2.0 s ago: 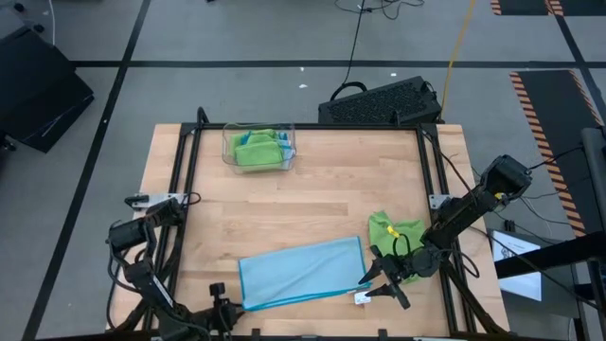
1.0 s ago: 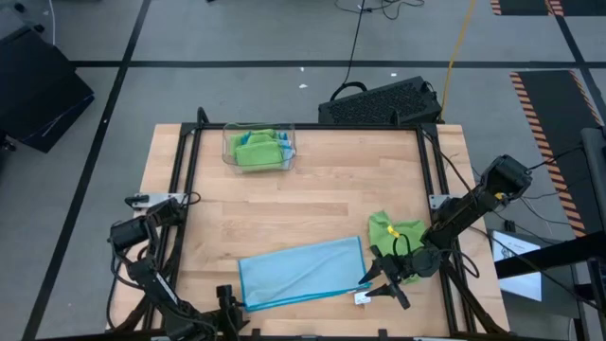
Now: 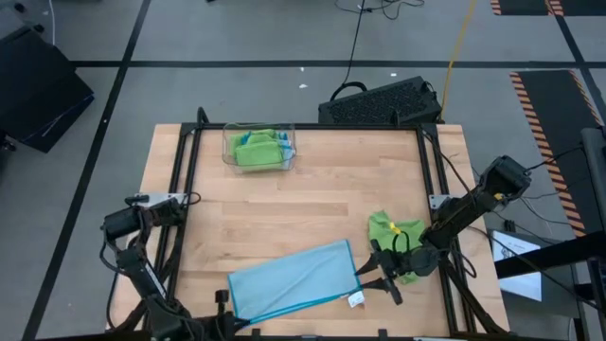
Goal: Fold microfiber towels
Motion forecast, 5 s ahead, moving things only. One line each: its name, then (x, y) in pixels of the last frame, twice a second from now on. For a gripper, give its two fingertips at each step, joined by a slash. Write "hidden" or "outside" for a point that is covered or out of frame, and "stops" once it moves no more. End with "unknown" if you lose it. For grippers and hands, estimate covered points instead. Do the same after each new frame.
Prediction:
blue microfiber towel: (294, 282) (294, 282) (294, 282) (289, 278) (286, 271) (285, 270) (285, 270) (285, 270) (285, 270) (284, 267) (281, 261)
robot's left gripper: (251, 322)/(251, 323) (254, 299)/(254, 299) (250, 288)/(250, 289) (242, 269)/(243, 269) (243, 256)/(243, 257) (265, 292)/(266, 294) (265, 296)/(265, 298) (252, 296)/(252, 298) (251, 297)/(251, 299) stops
robot's right gripper: (359, 287)/(355, 276) (332, 296)/(330, 291) (308, 297)/(308, 296) (310, 302)/(310, 301) (314, 283)/(314, 282) (327, 268)/(327, 267) (326, 270)/(326, 269) (321, 257)/(321, 256) (306, 256)/(306, 255) (308, 244)/(308, 243) (308, 261)/(308, 260)

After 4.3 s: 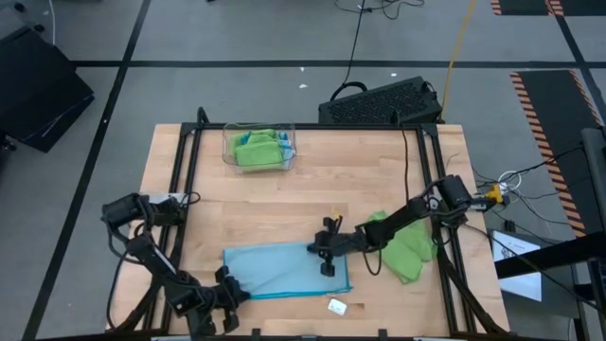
blue microfiber towel: (285, 270) (282, 263) (279, 257) (276, 250) (274, 247) (274, 247) (274, 247) (274, 247) (274, 247) (274, 249) (274, 253)
robot's left gripper: (248, 296)/(249, 297) (247, 304)/(247, 306) (243, 268)/(244, 270) (239, 231)/(240, 232) (257, 237)/(258, 239) (310, 284)/(310, 286) (331, 277)/(331, 292) (326, 278)/(325, 292) (323, 278)/(323, 280) (319, 294)/(319, 294) (317, 296)/(317, 297)
robot's right gripper: (308, 249)/(308, 248) (306, 245)/(306, 245) (317, 272)/(317, 271) (325, 277)/(325, 277) (330, 277)/(330, 277) (352, 267)/(352, 267) (358, 266)/(358, 265) (358, 267)/(358, 266) (358, 267)/(358, 266) (343, 267)/(343, 262) (337, 277)/(333, 261)

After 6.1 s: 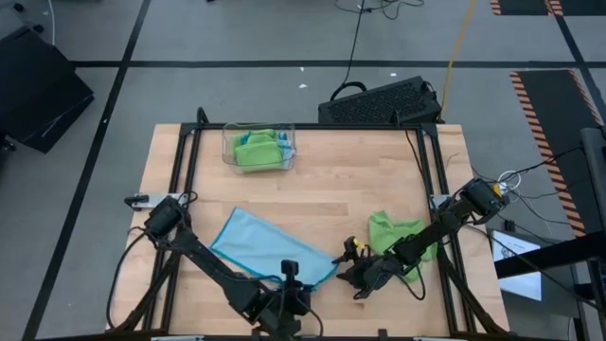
blue microfiber towel: (272, 254) (272, 256) (272, 256) (272, 256) (271, 256) (270, 255) (270, 255) (270, 255) (270, 255) (277, 255) (290, 245)
robot's left gripper: (314, 286)/(314, 287) (311, 286)/(311, 287) (310, 282)/(310, 283) (310, 282)/(310, 282) (308, 282)/(308, 282) (303, 281)/(303, 281) (302, 279)/(302, 279) (302, 278)/(302, 279) (302, 278)/(302, 279) (301, 281)/(301, 281) (313, 237)/(313, 237)
robot's right gripper: (339, 273)/(335, 261) (336, 271)/(333, 260) (341, 281)/(337, 272) (340, 282)/(336, 273) (335, 284)/(332, 277) (339, 279)/(336, 272) (337, 280)/(335, 273) (335, 280)/(332, 273) (334, 277)/(332, 273) (337, 273)/(337, 272) (341, 239)/(341, 238)

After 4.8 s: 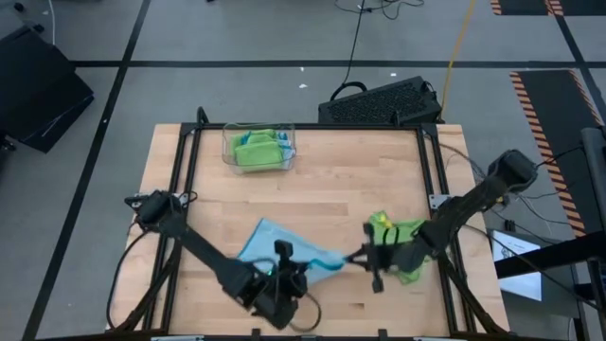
blue microfiber towel: (286, 256) (296, 229) (306, 202) (305, 198) (302, 221) (299, 249) (298, 248) (297, 242) (297, 239) stops
robot's left gripper: (309, 263)/(309, 263) (306, 210)/(306, 211) (291, 171)/(291, 171) (290, 169)/(290, 169) (278, 239)/(278, 239) (273, 281)/(273, 282) (271, 252)/(271, 253) (272, 226)/(272, 226) (275, 219)/(275, 219) (273, 213)/(274, 215) (268, 198)/(274, 207)
robot's right gripper: (343, 261)/(343, 260) (350, 206)/(350, 206) (336, 181)/(336, 180) (339, 176)/(339, 175) (339, 244)/(339, 243) (330, 289)/(330, 288) (322, 254)/(322, 254) (319, 221)/(319, 221) (321, 217)/(321, 216) (320, 214)/(321, 210) (322, 216)/(324, 207)

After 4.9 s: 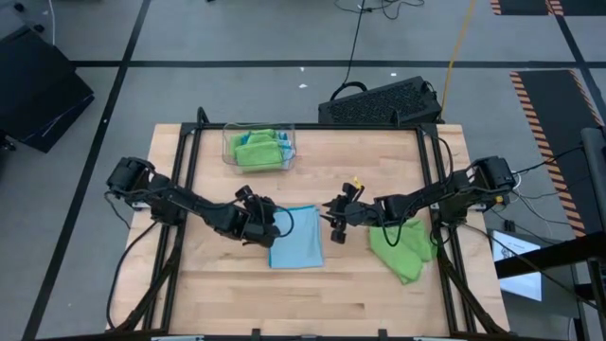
robot's left gripper: (268, 199)/(274, 207) (280, 218)/(284, 226) (281, 249)/(283, 259) (277, 253)/(280, 271) (275, 252)/(277, 267) (276, 257)/(276, 258) (276, 253)/(276, 254) (279, 244)/(279, 245) (280, 239)/(280, 240) (280, 237)/(280, 237) (278, 250)/(278, 250)
robot's right gripper: (320, 215)/(323, 206) (320, 220)/(321, 213) (321, 230)/(322, 226) (319, 244)/(320, 239) (316, 259)/(316, 255) (317, 269)/(317, 263) (308, 266)/(307, 255) (306, 266)/(305, 254) (308, 264)/(309, 249) (311, 251)/(312, 243) (310, 260)/(310, 259)

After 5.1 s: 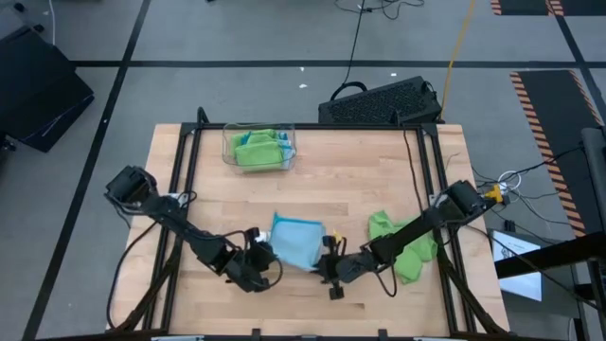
blue microfiber towel: (294, 242) (298, 244) (296, 252) (293, 257) (291, 254) (289, 253) (289, 253) (289, 253) (287, 248) (288, 239) (288, 239)
robot's left gripper: (277, 256)/(277, 257) (277, 260)/(277, 260) (279, 262)/(279, 263) (275, 255)/(275, 256) (270, 245)/(272, 250) (275, 242)/(280, 254) (291, 255)/(293, 271) (281, 252)/(285, 270) (279, 245)/(283, 263) (281, 238)/(284, 256) (282, 241)/(285, 260)
robot's right gripper: (310, 269)/(309, 268) (313, 263)/(313, 262) (315, 261)/(315, 260) (312, 250)/(312, 249) (310, 242)/(312, 232) (311, 252)/(314, 233) (317, 266)/(317, 250) (318, 272)/(316, 256) (317, 272)/(314, 255) (311, 265)/(308, 251) (305, 261)/(304, 249)

